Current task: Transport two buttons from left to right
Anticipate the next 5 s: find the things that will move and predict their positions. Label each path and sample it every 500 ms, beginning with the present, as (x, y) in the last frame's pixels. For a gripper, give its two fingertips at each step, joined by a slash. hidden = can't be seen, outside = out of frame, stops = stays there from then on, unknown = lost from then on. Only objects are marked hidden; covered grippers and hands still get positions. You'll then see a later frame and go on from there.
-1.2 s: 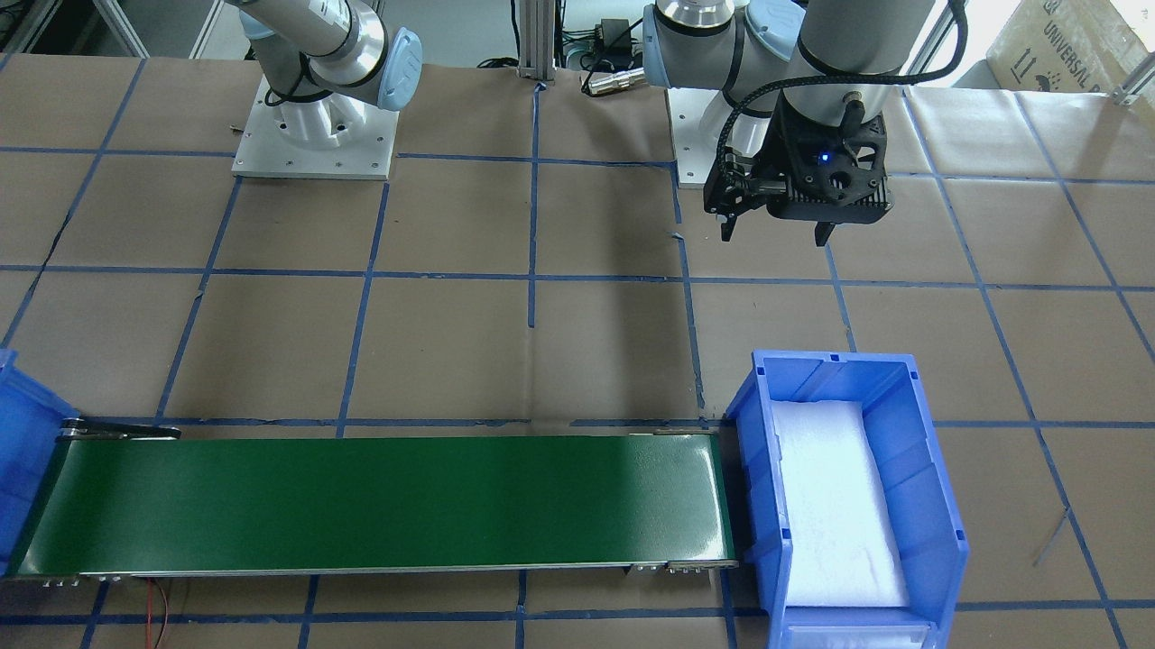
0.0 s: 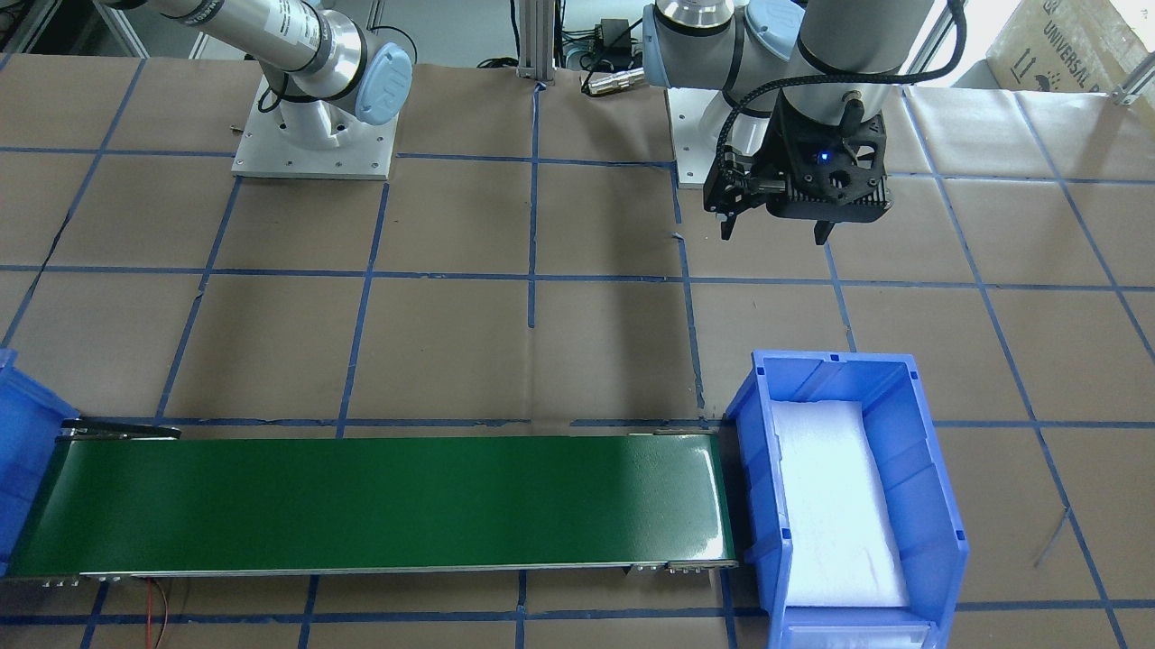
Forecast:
robot's right gripper: outside outside outside outside (99, 393)/outside (275, 346)/(175, 353) (294, 338)/(197, 341) (337, 308)/(242, 306) (347, 295)/(254, 294) (341, 294)/(248, 292) (336, 306)/(241, 303)

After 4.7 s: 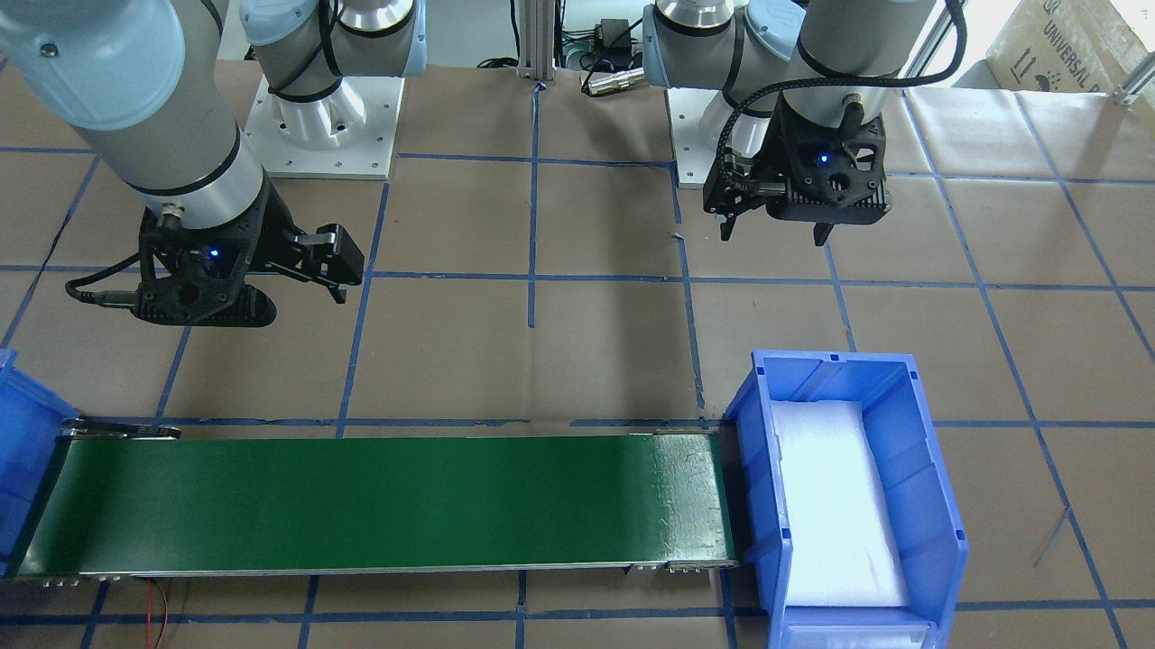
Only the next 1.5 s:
robot's right gripper: (339, 297)/(245, 295) (333, 310)/(238, 307) (319, 315)/(224, 311) (315, 314)/(219, 310)

